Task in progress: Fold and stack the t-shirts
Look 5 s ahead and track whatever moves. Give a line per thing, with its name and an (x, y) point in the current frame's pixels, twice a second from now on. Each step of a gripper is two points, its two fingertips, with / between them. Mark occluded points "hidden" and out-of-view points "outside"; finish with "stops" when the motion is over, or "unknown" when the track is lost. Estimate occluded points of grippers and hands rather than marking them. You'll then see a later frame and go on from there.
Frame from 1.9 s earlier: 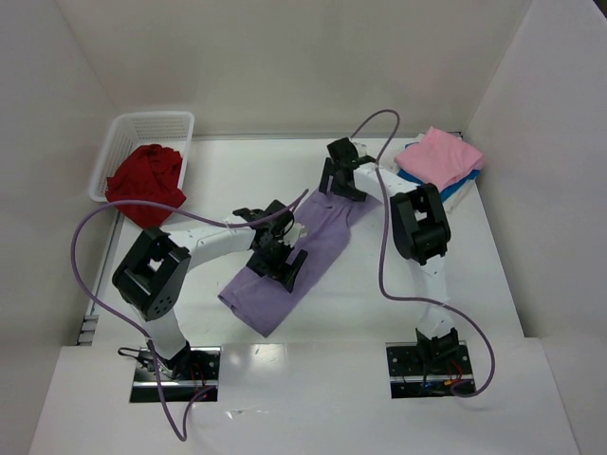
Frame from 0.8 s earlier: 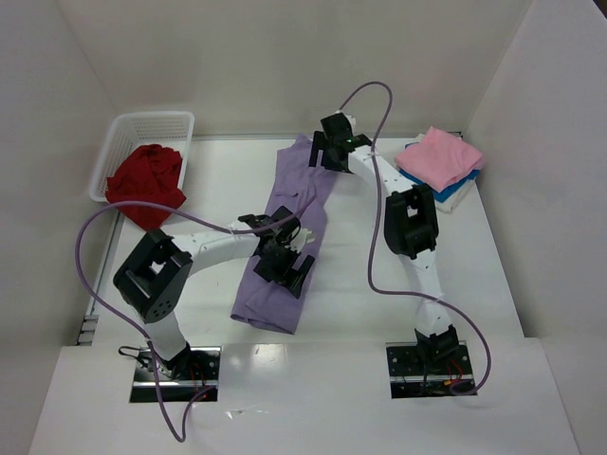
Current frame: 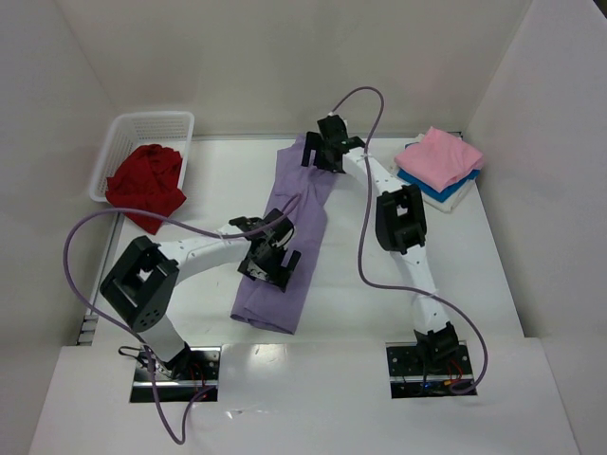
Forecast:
purple t-shirt: (288, 238) (290, 236) (303, 237) (312, 237) stops
robot's left gripper: (256, 279)/(284, 290) (261, 290)/(288, 300) (284, 296)/(307, 305) (305, 301)/(325, 311) (291, 251)/(316, 266) (271, 281)/(298, 287) (275, 298)/(301, 300) (277, 311)/(303, 314) (269, 329)/(296, 329) (275, 329)/(299, 328) (286, 330)/(302, 328)
robot's right gripper: (305, 166)/(330, 170) (312, 164)/(336, 168) (315, 157)/(339, 163) (307, 155)/(330, 160) (329, 136)/(356, 141) (344, 221)/(372, 228) (329, 277)/(356, 285) (342, 311)/(366, 322) (339, 315)/(360, 325) (337, 319)/(351, 325) (340, 322)/(348, 325)

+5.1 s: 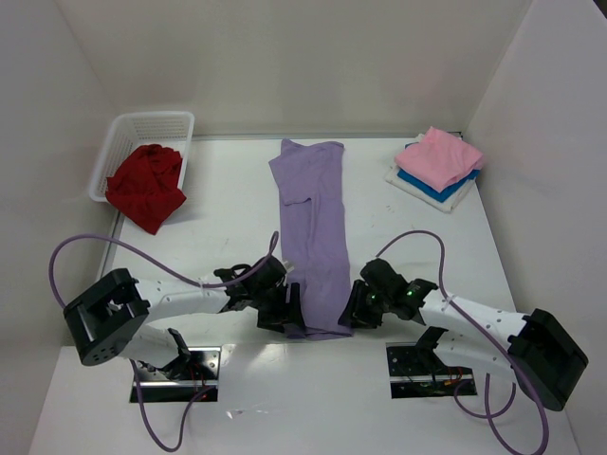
purple t-shirt: (314, 237) (314, 236) (313, 225) (312, 208) (310, 199) stops
robot's left gripper: (284, 330)/(305, 329) (292, 330)/(292, 330) (297, 296)/(297, 296) (280, 238)/(280, 238) (280, 214)/(280, 214) (271, 208)/(284, 207) (259, 189)/(280, 189) (290, 229)/(305, 231) (298, 245)/(313, 246) (294, 243)/(313, 244) (267, 235)/(291, 238)
robot's right gripper: (339, 322)/(348, 325) (344, 324)/(344, 324) (332, 291)/(332, 291) (344, 235)/(344, 235) (337, 207)/(337, 207) (333, 194)/(341, 197) (341, 182)/(347, 184) (327, 219)/(327, 219) (320, 214)/(320, 214) (332, 188)/(334, 189) (341, 207)/(357, 214)

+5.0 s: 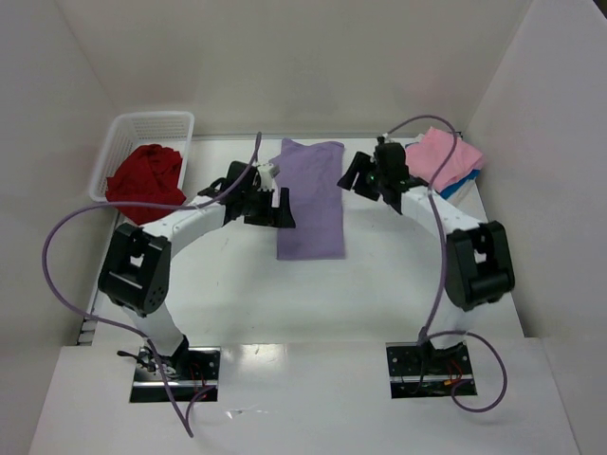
purple t-shirt: (310, 199) (310, 199) (310, 199) (310, 200) (310, 203) (302, 210) (298, 206) (297, 198) (296, 190) (292, 177) (290, 173)
robot's left gripper: (271, 224)/(295, 226) (262, 258)/(285, 256) (270, 254)/(289, 252) (282, 254)/(291, 252) (286, 256)/(286, 256) (272, 256)/(272, 256) (269, 196)/(269, 196) (270, 176)/(270, 176) (265, 160)/(265, 160) (238, 158)/(260, 152) (248, 161)/(269, 157)
robot's right gripper: (339, 184)/(355, 190) (329, 240)/(346, 245) (331, 245)/(348, 251) (333, 248)/(342, 251) (336, 255)/(336, 255) (335, 257)/(335, 257) (332, 192)/(332, 192) (326, 169)/(326, 169) (321, 152)/(321, 152) (318, 146)/(332, 151) (326, 182)/(338, 187)

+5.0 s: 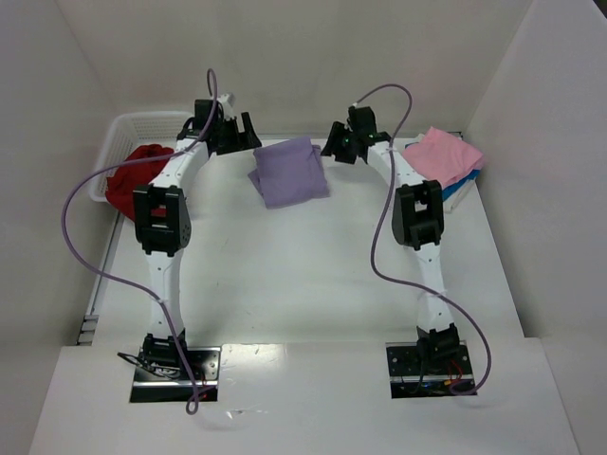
purple t-shirt: (290, 173) (289, 173) (289, 175) (289, 177) (289, 178) (289, 178) (291, 180) (294, 203) (291, 227) (288, 239) (288, 239)
robot's left gripper: (239, 150)/(261, 145) (256, 170)/(278, 167) (258, 192)/(280, 188) (259, 216)/(278, 214) (258, 212)/(276, 211) (264, 207)/(272, 206) (268, 208)/(268, 208) (269, 234)/(269, 234) (256, 258)/(269, 258) (245, 235)/(274, 234) (236, 216)/(263, 210)
robot's right gripper: (321, 155)/(334, 160) (325, 190)/(333, 193) (320, 212)/(320, 212) (323, 215)/(328, 216) (312, 186)/(322, 189) (314, 198)/(324, 200) (318, 206)/(318, 206) (324, 230)/(324, 230) (317, 249)/(338, 252) (313, 210)/(337, 213) (304, 206)/(325, 207)

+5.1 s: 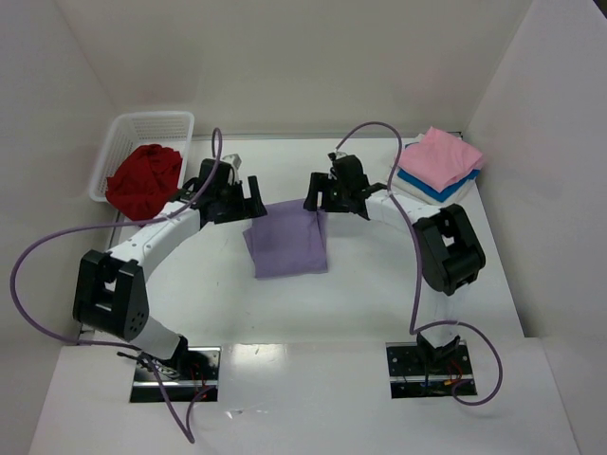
robot's left gripper: (238, 217)/(265, 213) (244, 219)/(266, 214) (253, 210)/(260, 209) (257, 204)/(257, 204) (263, 194)/(263, 194) (273, 197)/(273, 197) (266, 198)/(278, 197) (267, 170)/(274, 170) (281, 197)/(281, 197) (282, 206)/(282, 206) (267, 205)/(268, 205)
robot's right gripper: (304, 206)/(325, 207) (304, 201)/(316, 202) (306, 202)/(310, 202) (309, 199)/(309, 199) (318, 194)/(318, 194) (331, 201)/(331, 201) (339, 208)/(340, 209) (335, 188)/(335, 188) (321, 205)/(321, 205) (322, 213)/(322, 213) (341, 204)/(341, 204)

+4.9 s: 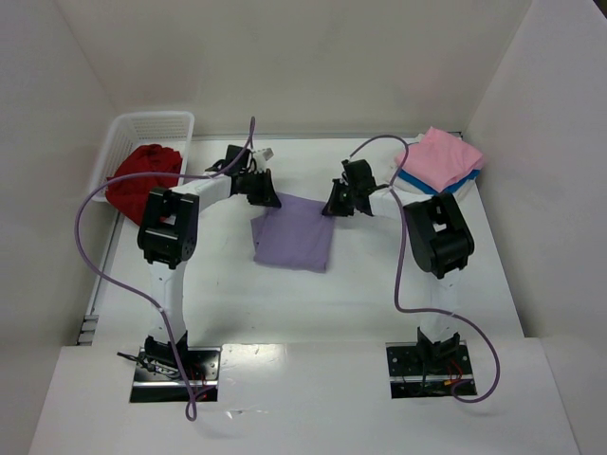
robot's left gripper: (280, 205)/(280, 205) (253, 195)/(261, 195) (238, 209)/(264, 210) (195, 172)/(230, 173) (218, 179)/(249, 184) (219, 192)/(250, 195) (229, 199)/(258, 203) (232, 206)/(260, 209) stops
robot's right gripper: (325, 212)/(325, 212) (345, 188)/(348, 189) (324, 194)/(349, 199) (343, 196)/(371, 204) (358, 203)/(383, 214) (353, 210)/(377, 221) (344, 215)/(367, 227) (331, 225)/(353, 237) (321, 223)/(342, 235) (313, 223)/(330, 232) (323, 231)/(323, 231)

